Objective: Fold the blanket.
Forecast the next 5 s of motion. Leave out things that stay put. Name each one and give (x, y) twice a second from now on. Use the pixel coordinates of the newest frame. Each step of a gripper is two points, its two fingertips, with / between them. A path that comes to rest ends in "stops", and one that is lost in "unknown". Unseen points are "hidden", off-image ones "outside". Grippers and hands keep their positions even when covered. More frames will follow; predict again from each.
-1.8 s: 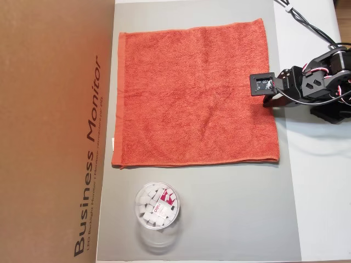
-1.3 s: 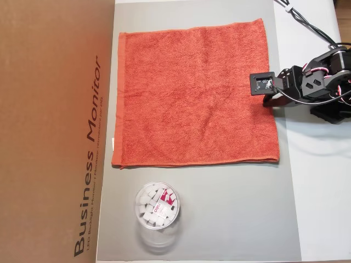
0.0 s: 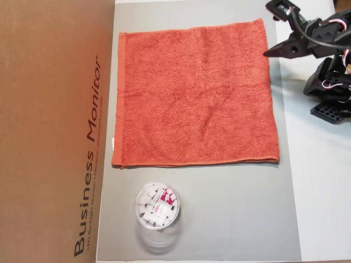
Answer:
orange towel: (196, 95) (196, 95) (196, 95) (196, 95) (196, 95) (196, 95) (196, 95) (196, 94) (196, 94) (191, 98) (188, 102)
gripper: (264, 56)/(264, 56) (273, 23)/(280, 22) (264, 15)/(279, 14) (259, 21)/(273, 18) (253, 24)/(265, 20) (250, 32)/(254, 31) (251, 32)/(251, 32) (248, 20)/(248, 20) (236, 15)/(236, 15) (206, 15)/(206, 15) (191, 48)/(191, 48)

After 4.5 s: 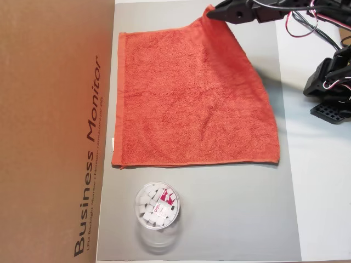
orange towel: (191, 98) (188, 102) (182, 106) (178, 110) (176, 114) (175, 116) stops
gripper: (206, 15)/(206, 15) (191, 48)/(191, 48) (167, 51)/(167, 51) (148, 74)/(148, 74) (140, 111)/(140, 111) (136, 126)/(136, 126) (136, 136)/(136, 136) (131, 149)/(131, 149) (135, 157)/(135, 157) (135, 158)/(127, 147) (139, 152)/(133, 139)

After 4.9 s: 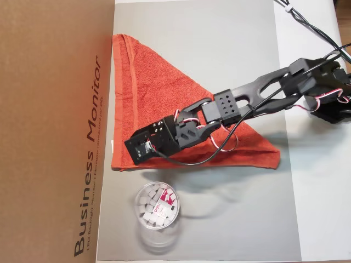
gripper: (136, 155)/(130, 142) (168, 139)/(164, 125) (213, 122)/(204, 109) (249, 126)/(237, 118) (270, 144)/(257, 142) (278, 142)/(266, 144) (280, 141)/(268, 144) (278, 148)/(266, 152) (274, 152)/(262, 156) (274, 151)/(273, 151) (274, 152)/(274, 152)

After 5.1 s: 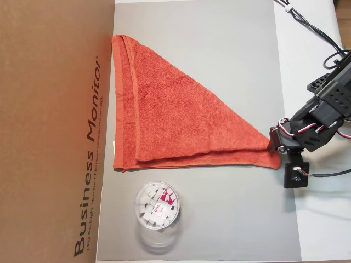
orange towel: (176, 118) (181, 119) (182, 119) (177, 117) (170, 114) (166, 110) (163, 105) (161, 101) (159, 96) stops
gripper: (273, 154)/(273, 154) (284, 148)/(284, 148) (288, 147)/(288, 147) (261, 140)/(261, 140) (231, 122)/(231, 122) (182, 91)/(182, 91) (157, 72)/(157, 72) (135, 51)/(135, 51) (132, 24)/(132, 24) (140, 18)/(140, 18) (144, 17)/(144, 17)

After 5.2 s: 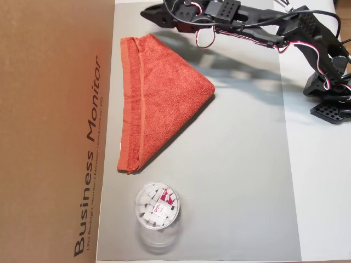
gripper: (139, 11)/(141, 10) outside (126, 26)/(126, 25) (146, 28)/(146, 28) (172, 35)/(172, 35) (205, 60)/(205, 60) (238, 76)/(238, 76) (255, 84)/(255, 84) (255, 90)/(255, 90) (254, 97)/(254, 97) (256, 101)/(256, 101)

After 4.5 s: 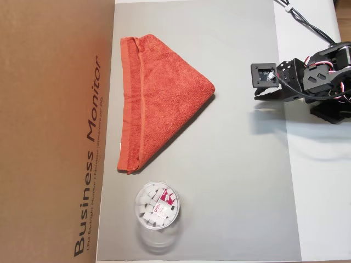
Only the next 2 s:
gripper: (254, 97)/(254, 97) (256, 101)/(256, 101) (264, 103)/(264, 103) stops

